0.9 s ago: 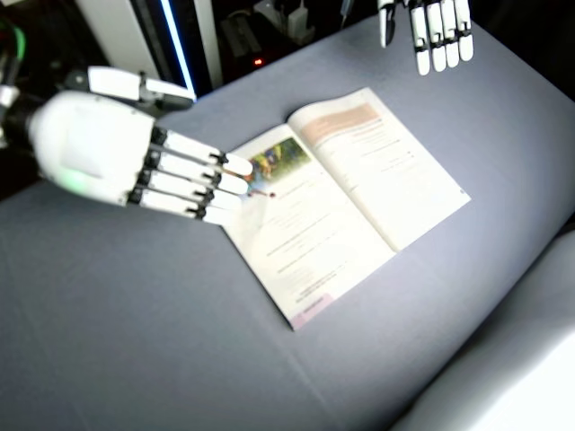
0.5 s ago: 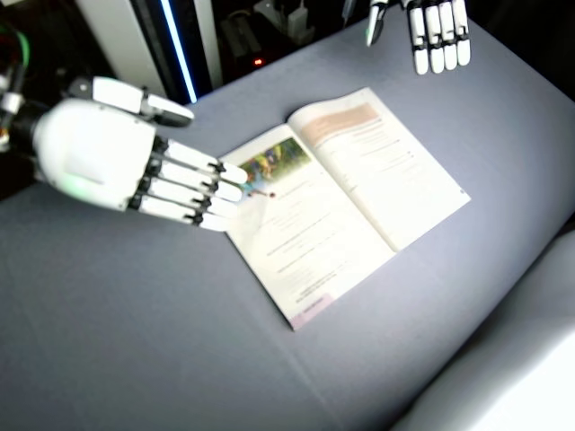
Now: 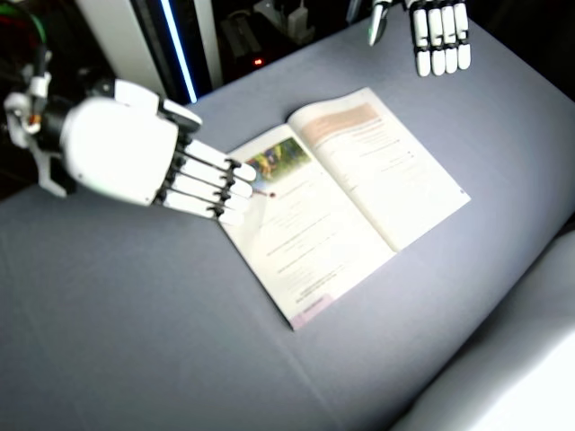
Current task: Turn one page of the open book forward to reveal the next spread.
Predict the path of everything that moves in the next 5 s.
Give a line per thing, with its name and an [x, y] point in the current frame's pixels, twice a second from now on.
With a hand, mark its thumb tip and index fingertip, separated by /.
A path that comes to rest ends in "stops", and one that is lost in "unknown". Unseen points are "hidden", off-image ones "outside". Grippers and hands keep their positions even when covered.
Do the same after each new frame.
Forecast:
printed book page: [293, 221] [293, 221] [294, 219] [305, 212] [332, 193] [362, 176] [379, 166] [385, 159] [388, 156] [385, 160] [382, 164]
left robot hand: [200, 126]/[254, 174] [195, 142]/[245, 190] [195, 153]/[243, 192] [212, 150]/[260, 188] [252, 132]/[304, 166] [295, 105]/[348, 136] [319, 73]/[367, 100] [330, 40]/[371, 63] [332, 22]/[376, 47] [322, 28]/[382, 62] [312, 34]/[388, 76]
right robot hand: [371, 45]/[424, 75] [370, 47]/[419, 79] [369, 49]/[416, 82] [369, 49]/[416, 82] [368, 49]/[416, 82] [374, 48]/[426, 78] [385, 44]/[442, 70] [397, 38]/[460, 62] [405, 34]/[471, 55] [407, 31]/[475, 50] [409, 28]/[478, 46]

